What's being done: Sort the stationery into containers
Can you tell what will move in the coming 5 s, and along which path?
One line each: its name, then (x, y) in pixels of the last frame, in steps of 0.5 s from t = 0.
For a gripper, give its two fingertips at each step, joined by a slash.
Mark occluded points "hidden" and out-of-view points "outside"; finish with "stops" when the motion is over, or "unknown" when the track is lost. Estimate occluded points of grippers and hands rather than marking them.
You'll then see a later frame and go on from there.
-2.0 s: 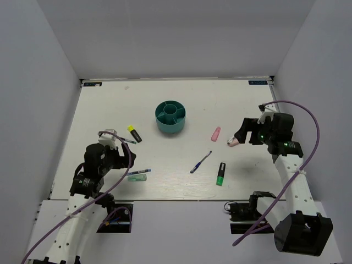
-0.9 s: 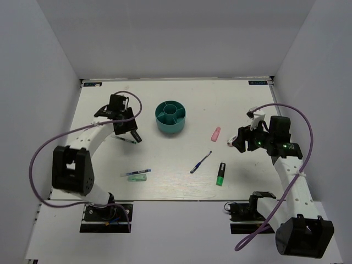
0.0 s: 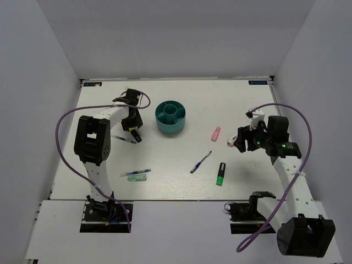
yellow-capped black highlighter: (134, 134) (136, 134) (138, 126) (167, 104) (172, 103) (172, 106) hidden (171, 109) stops
robot's left gripper: (129, 130)/(137, 128) (132, 129)/(136, 128) (135, 120)/(140, 118) (166, 98)/(171, 99) (172, 92)/(177, 93) (170, 94)/(175, 95) (162, 100)/(176, 102) (153, 95)/(162, 96) (126, 144)/(139, 144) (114, 155)/(127, 154) (112, 162)/(125, 160)
robot's right gripper: (234, 143)/(246, 138) (235, 143)/(247, 139) (234, 143)/(247, 138) (234, 144)/(247, 139) (234, 144)/(246, 140) (234, 144)/(246, 140) (233, 146)/(242, 142) (225, 155)/(229, 153) (220, 168)/(230, 167) (219, 170)/(226, 170) (221, 169)/(225, 169)

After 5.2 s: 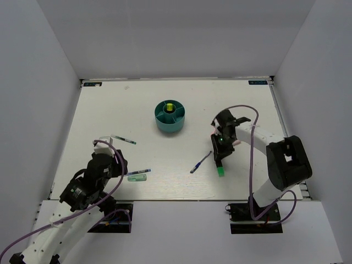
green-capped black highlighter: (218, 164) (187, 104) (175, 101) (168, 100) (169, 107) (171, 109) stops
robot's left gripper: (113, 162)/(126, 161) (113, 162)/(126, 161) (110, 162)/(124, 160) (110, 163)/(123, 161) (114, 162)/(129, 157) (120, 144)/(126, 139) (119, 140)/(123, 133) (115, 141)/(119, 134) (116, 142)/(120, 136) (117, 143)/(119, 137) (117, 142)/(118, 141)
robot's right gripper: (215, 159)/(219, 159) (182, 96)/(185, 94) (166, 94)/(168, 92) (165, 95)/(167, 93) (164, 99)/(169, 96) (172, 103)/(172, 103) (202, 131)/(202, 131) (210, 146)/(211, 146) (215, 143)/(216, 142) (217, 142)/(217, 142) (219, 141)/(219, 141)

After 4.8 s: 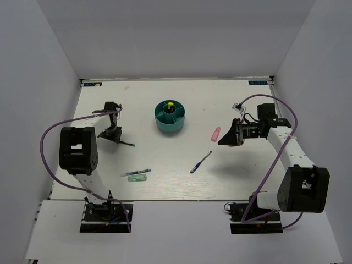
green pen with clear cap: (123, 142) (129, 134) (145, 108) (154, 101) (161, 102) hidden (163, 102) stops
robot's left gripper: (117, 142)/(118, 141) (121, 138)/(121, 137) (145, 100)/(146, 100) (156, 84)/(157, 84) (158, 90)/(159, 90) (158, 95)/(162, 95) (157, 99)/(157, 99) (124, 151)/(134, 141) (121, 179)/(126, 171) (124, 179)/(128, 173) (125, 177)/(126, 176)
robot's right gripper: (218, 142)/(218, 142) (220, 141)/(221, 141) (220, 144)/(220, 144) (220, 145)/(220, 145) (220, 145)/(220, 145) (220, 145)/(220, 145) (221, 145)/(221, 145) (226, 143)/(226, 143) (228, 140)/(228, 140) (227, 143)/(227, 143) (226, 143)/(226, 143)

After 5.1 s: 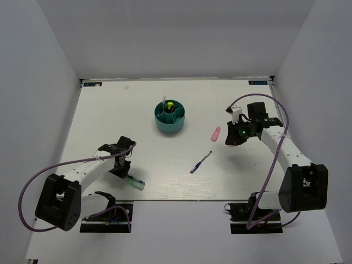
blue pen with clear cap: (132, 178) (130, 159) (150, 101) (161, 98) (163, 101) hidden hidden (165, 101) stops
robot's left gripper: (125, 175)/(125, 175) (122, 155)/(122, 155) (147, 89)/(147, 89) (163, 83)/(164, 83) (166, 90)/(166, 90) (164, 96)/(164, 96) (159, 94)/(165, 95) (137, 117)/(152, 114) (120, 165)/(134, 157) (112, 173)/(128, 165) (111, 177)/(127, 168)
robot's right gripper: (226, 143)/(226, 143) (225, 144)/(225, 144) (223, 145)/(224, 145) (223, 147)/(223, 147) (223, 147)/(223, 147) (223, 147)/(223, 147) (222, 148)/(223, 147) (219, 152)/(224, 145) (208, 158)/(205, 152) (197, 162)/(191, 157) (198, 167)/(192, 163)

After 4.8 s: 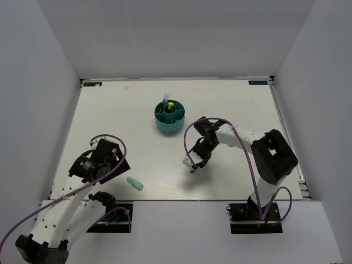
dark blue ballpoint pen: (201, 162) (209, 169) (214, 173) (214, 173) (214, 173) (214, 173) hidden hidden hidden (193, 145) (189, 134)
robot's left gripper: (111, 176)/(127, 168) (111, 178)/(127, 169) (111, 178)/(126, 170) (112, 182)/(128, 173) (113, 182)/(128, 174) (113, 182)/(128, 174) (113, 183)/(128, 174) (114, 183)/(128, 174) (114, 182)/(128, 173) stops
robot's right gripper: (197, 164)/(191, 159) (197, 166)/(192, 163) (208, 171)/(203, 168) (222, 182)/(216, 179) (213, 176)/(207, 172) (218, 178)/(211, 174) (215, 179)/(209, 175) (215, 180)/(211, 177) (217, 184)/(216, 183) (207, 174)/(207, 173) (184, 132)/(184, 132)

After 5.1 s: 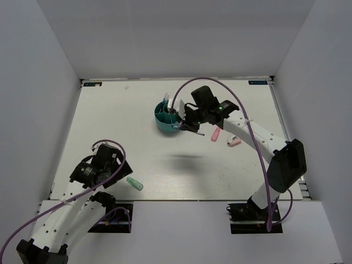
dark blue ballpoint pen: (188, 130) (163, 109) (157, 104) (158, 107) (160, 114) stops
robot's left gripper: (116, 180)/(131, 171) (117, 177)/(131, 168) (117, 176)/(131, 168) (119, 174)/(133, 166) (120, 174)/(134, 165) (129, 172)/(129, 172) (123, 186)/(133, 180) (133, 181)/(139, 172) (130, 183)/(136, 173) (128, 186)/(134, 176) (134, 182)/(137, 178)
robot's right gripper: (181, 128)/(181, 128) (158, 103)/(158, 103) (151, 96)/(151, 96) (156, 103)/(156, 103) (159, 113)/(159, 110) (161, 109)/(161, 109) (176, 125)/(180, 113) (200, 139)/(200, 139) (203, 144)/(203, 144) (205, 143)/(205, 143) (207, 143)/(207, 143)

